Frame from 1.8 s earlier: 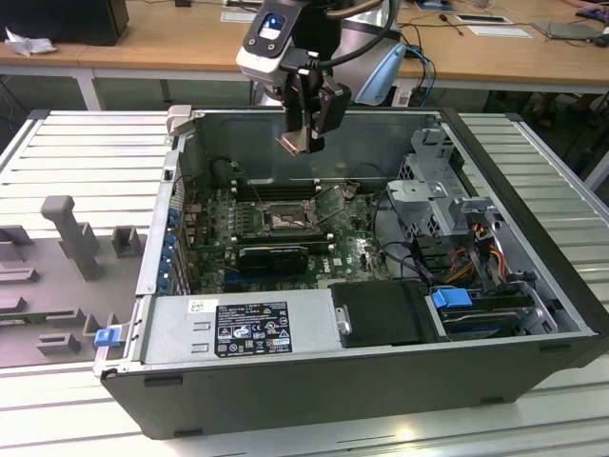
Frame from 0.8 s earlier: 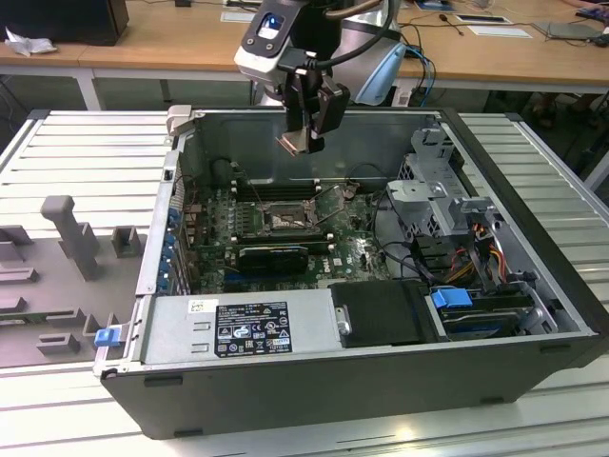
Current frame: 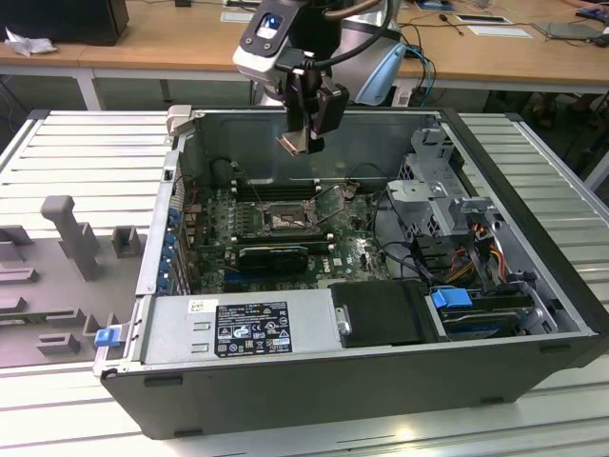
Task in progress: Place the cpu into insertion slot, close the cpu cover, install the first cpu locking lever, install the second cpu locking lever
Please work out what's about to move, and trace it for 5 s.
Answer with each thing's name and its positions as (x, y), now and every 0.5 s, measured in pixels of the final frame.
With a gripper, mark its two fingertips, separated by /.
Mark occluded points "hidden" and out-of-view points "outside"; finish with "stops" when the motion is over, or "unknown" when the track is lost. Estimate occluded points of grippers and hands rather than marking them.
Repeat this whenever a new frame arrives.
silver cpu chip: (297, 140) (297, 140) (297, 141) (297, 143) (298, 146) (297, 153) (297, 157) (297, 160) (297, 162) (297, 165) (297, 167)
gripper: (313, 152)/(297, 134) (313, 153)/(297, 134) (313, 153)/(298, 135) (312, 154)/(300, 135) (311, 159)/(300, 140) (310, 165)/(300, 146) (310, 169)/(300, 150) (310, 172)/(299, 153) (309, 174)/(299, 155) (309, 177)/(299, 158) (308, 181)/(299, 161)

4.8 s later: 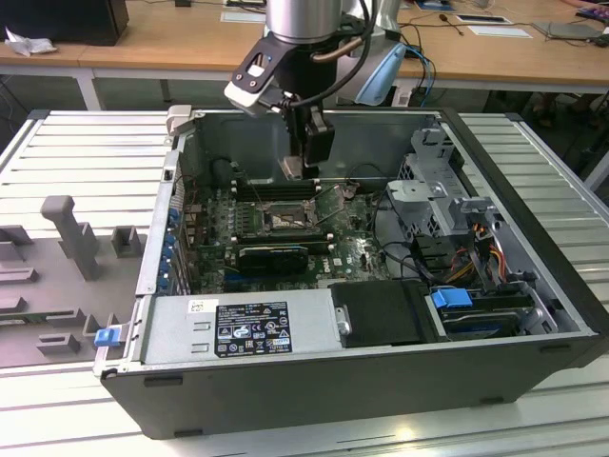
silver cpu chip: (297, 166) (297, 170) (297, 172) (297, 174) (296, 177) (296, 180) (296, 183) (295, 185) (295, 187) (294, 190) (293, 195)
gripper: (309, 178)/(299, 159) (308, 183)/(300, 164) (307, 185)/(301, 165) (307, 187)/(301, 167) (306, 190)/(300, 170) (306, 192)/(300, 173) (306, 195)/(300, 175) (306, 197)/(300, 177) (305, 200)/(299, 180) (305, 202)/(299, 182) (303, 209)/(298, 189)

